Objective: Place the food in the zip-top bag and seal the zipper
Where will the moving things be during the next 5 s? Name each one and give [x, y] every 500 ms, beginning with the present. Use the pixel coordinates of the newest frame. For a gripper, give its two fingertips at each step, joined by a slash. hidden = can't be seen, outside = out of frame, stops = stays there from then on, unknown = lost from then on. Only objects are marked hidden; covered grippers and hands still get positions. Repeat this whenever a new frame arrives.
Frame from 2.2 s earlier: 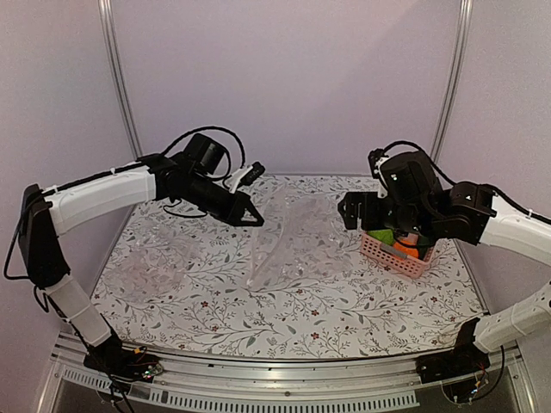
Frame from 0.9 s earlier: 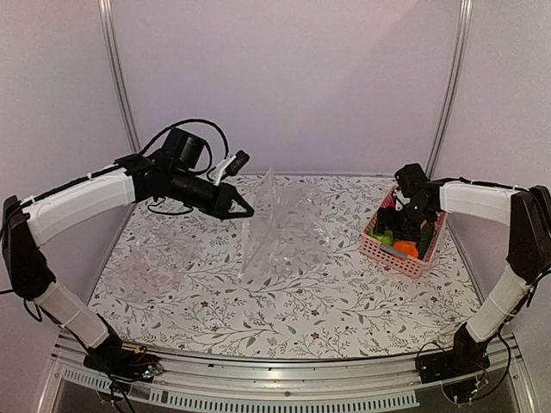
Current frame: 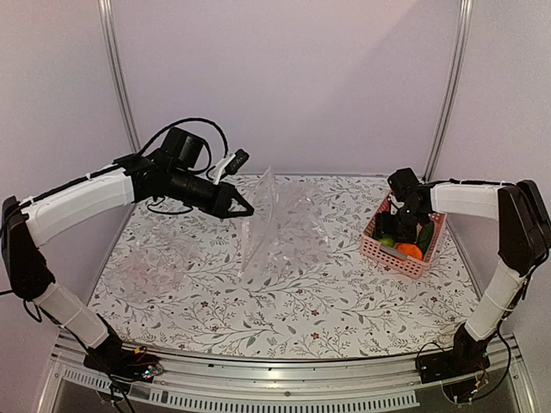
clear zip-top bag: [282, 229] [282, 229] [282, 229] [287, 232] [291, 236] [293, 237] [281, 235] [262, 235] [259, 236] [266, 232] [265, 232]
green apple: [384, 238] [391, 229] [398, 209] [347, 202] [296, 196] [278, 191] [283, 192] [279, 210] [272, 226] [271, 230] [285, 230]
robot's left gripper: [252, 212]/[252, 212] [252, 212]/[252, 212] [252, 211]/[252, 211] [259, 210]/[259, 210] [270, 215]/[270, 215] [273, 214]/[273, 214] [271, 210]/[271, 210] [274, 203]/[274, 203] [277, 206]/[277, 206] [280, 211]/[280, 211] [276, 209]/[276, 209]
robot's right gripper: [375, 236]/[397, 239] [384, 227]/[404, 231] [391, 210]/[411, 213] [348, 186]/[366, 182] [277, 202]/[293, 193] [274, 202]/[294, 195] [278, 198]/[300, 192] [273, 224]/[294, 215] [267, 239]/[283, 227] [268, 241]/[287, 226] [284, 240]/[305, 226]

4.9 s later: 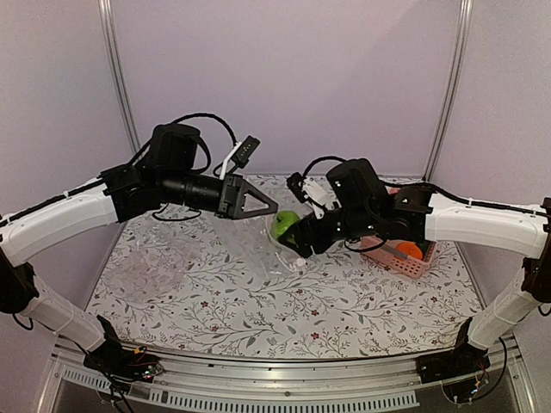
clear zip-top bag: [266, 231] [258, 237] [257, 238] [255, 236] [250, 235] [241, 233] [236, 230] stops
green apple: [288, 228] [267, 246] [247, 258] [222, 265] [220, 262] [218, 260] [217, 257] stops
robot's left gripper: [276, 208]/[276, 208] [275, 212]/[275, 212] [269, 208]/[269, 208] [269, 206]/[269, 206] [253, 211]/[253, 211] [247, 204]/[247, 204] [239, 204]/[239, 204] stops
robot's right gripper: [281, 239]/[302, 226] [286, 241]/[312, 224] [300, 216]/[328, 205] [301, 230]/[319, 225] [308, 223]/[310, 223] [315, 218]/[328, 216] [385, 209]/[402, 211] [404, 232]/[421, 234] [400, 244]/[425, 248] [395, 250]/[420, 253] [392, 252]/[417, 255]

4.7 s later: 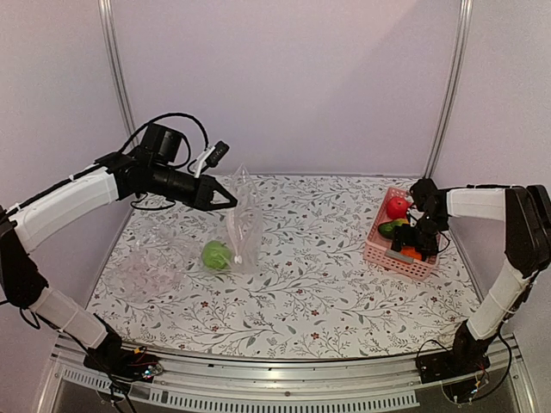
green apple: [216, 255] [216, 255] [216, 255] [216, 255] [217, 255] [216, 256] [213, 258] [209, 261] [206, 263] [202, 265] [200, 266]
orange: [411, 254] [411, 254] [415, 239] [405, 208] [334, 194] [272, 190] [262, 197] [266, 208] [269, 219] [259, 234] [218, 261]
robot's right gripper: [393, 250]/[419, 254] [393, 251]/[416, 254] [399, 234]/[423, 238] [392, 196]/[416, 201] [314, 179]/[336, 178] [245, 177]/[269, 177] [231, 189]/[255, 188] [240, 194]/[266, 193] [250, 211]/[278, 208] [245, 218]/[275, 213] [245, 221]/[276, 215]

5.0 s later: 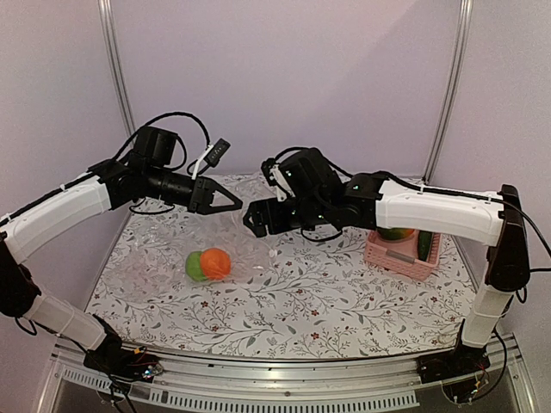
red apple: hidden hidden hidden [396, 208] [396, 208] [396, 208] [396, 208] [397, 207] [399, 205] [404, 194] [381, 173]
robot's right gripper: [246, 221]/[276, 215] [258, 195]/[290, 187] [328, 179]/[363, 174] [390, 198]/[421, 201] [396, 212]/[423, 216] [392, 209]/[416, 211] [388, 207]/[411, 209] [390, 206]/[408, 207] [392, 206]/[410, 207] [402, 192]/[420, 194] [377, 171]/[396, 172]

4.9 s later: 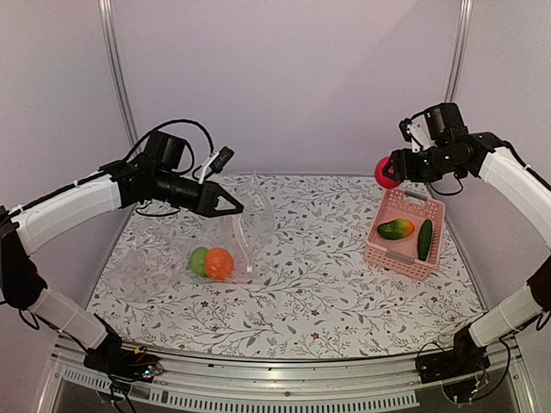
green apple: [203, 262] [203, 262] [203, 262] [202, 262] [202, 262] [195, 264] [195, 263] stops
red apple: [389, 172] [324, 175] [297, 193] [270, 212] [265, 220] [257, 214] [236, 253] [232, 258] [229, 256] stops
robot's left gripper: [241, 209]/[241, 209] [241, 209]/[241, 209] [241, 209]/[241, 209] [239, 208]/[239, 208] [239, 208]/[239, 208] [242, 209]/[242, 209] [242, 209]/[242, 209] [242, 209]/[242, 209] [234, 204]/[234, 204] stops
robot's right gripper: [384, 172]/[403, 173] [322, 178]/[341, 173] [270, 200]/[288, 194] [255, 216]/[275, 211] [259, 224]/[281, 217] [247, 216]/[270, 210] [244, 223]/[270, 215] [244, 222]/[270, 214] [261, 203]/[288, 194] [340, 186]/[368, 182] [382, 197]/[408, 203]

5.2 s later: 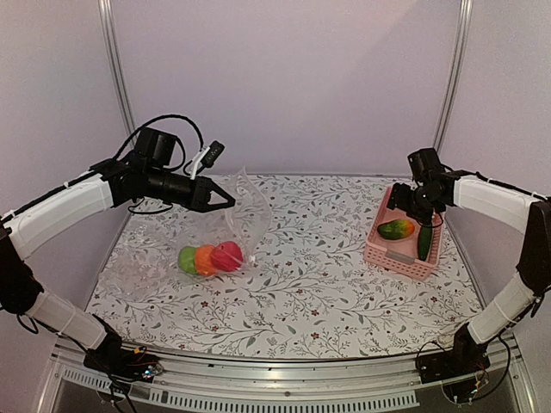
clear zip-top bag: [226, 231] [226, 231] [226, 231] [226, 231] [226, 231] [226, 231] [226, 231] [229, 232] [234, 234] [238, 238] [239, 239]
green apple: [192, 261] [192, 261] [192, 261] [192, 261] [192, 261] [192, 261] [192, 261] [196, 260] [200, 260] [206, 261] [208, 262]
orange: [208, 260] [208, 260] [208, 260] [208, 260] [208, 260] [208, 260] [208, 260] [211, 261] [215, 262] [221, 265] [223, 266]
red apple: [226, 256] [226, 257] [226, 257] [226, 257] [226, 257] [226, 257] [226, 257] [229, 259] [232, 262] [237, 266] [241, 268]
green-orange mango: [396, 229] [396, 229] [397, 230] [398, 232] [402, 229] [408, 223] [415, 205] [384, 196] [339, 191] [288, 214] [270, 218]
robot's left gripper: [233, 202]/[233, 202] [233, 203]/[233, 203] [234, 203]/[234, 203] [234, 203]/[234, 203] [234, 203]/[234, 203] [234, 203]/[234, 203] [234, 203]/[234, 203] [236, 204]/[236, 204] [240, 208]/[240, 208] [247, 215]/[247, 215] [249, 217]/[249, 217]
robot's right gripper: [389, 203]/[413, 214] [390, 213]/[412, 226] [390, 220]/[414, 233] [391, 222]/[413, 232] [394, 225]/[411, 232] [400, 220]/[418, 228] [409, 194]/[428, 203] [386, 176]/[402, 182] [329, 183]/[344, 182] [271, 213]/[288, 208] [256, 215]/[277, 211]

